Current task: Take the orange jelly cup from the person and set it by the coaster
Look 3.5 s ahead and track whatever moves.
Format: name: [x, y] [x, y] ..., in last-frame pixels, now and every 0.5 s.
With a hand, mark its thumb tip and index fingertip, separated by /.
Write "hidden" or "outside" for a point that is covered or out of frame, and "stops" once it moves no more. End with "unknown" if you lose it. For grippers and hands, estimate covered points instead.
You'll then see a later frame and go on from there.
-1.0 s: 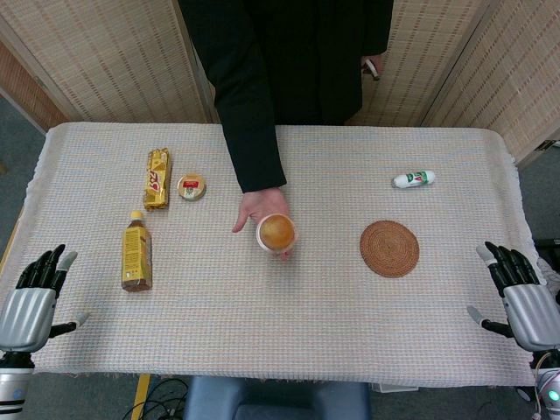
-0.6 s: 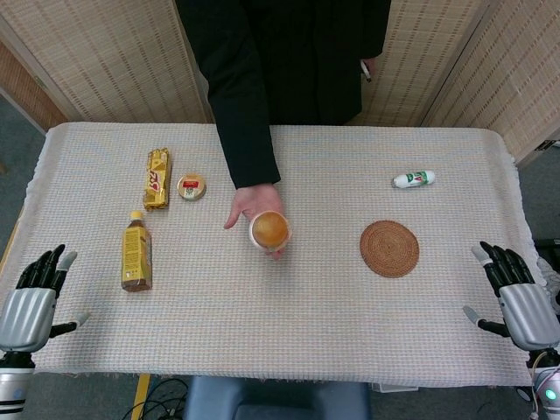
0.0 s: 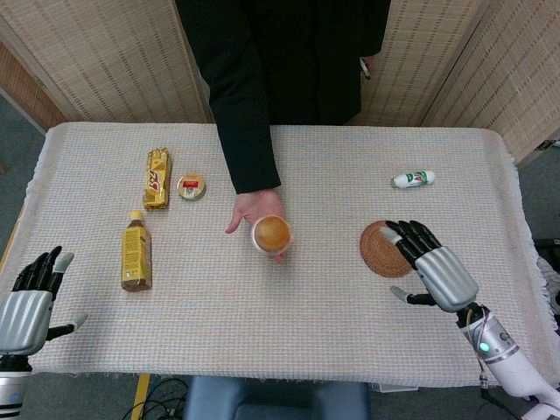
orange jelly cup: [271, 235] [273, 235] [272, 234] [278, 228] [300, 226] [336, 230] [330, 237] [327, 239]
left robot hand: [86, 316]/[72, 254] [79, 318]/[62, 257] [71, 322]/[53, 260] [73, 321]/[55, 260] [76, 321]/[59, 259] [79, 322]/[63, 260] [79, 323]/[63, 261] [83, 322]/[68, 261]
right robot hand: [391, 288]/[382, 229] [302, 268]/[276, 213] [276, 255]/[248, 208] [279, 242]/[265, 209] [299, 239]/[288, 208] [333, 243]/[324, 215] [336, 249]/[321, 212] [377, 245]/[364, 203]
person's open hand (image left): [227, 232]/[270, 258] [228, 233]/[271, 259] [228, 231]/[271, 258] [228, 231]/[273, 255] [226, 231]/[271, 255] [221, 227]/[265, 253] [220, 226]/[264, 252] [218, 223]/[261, 251]

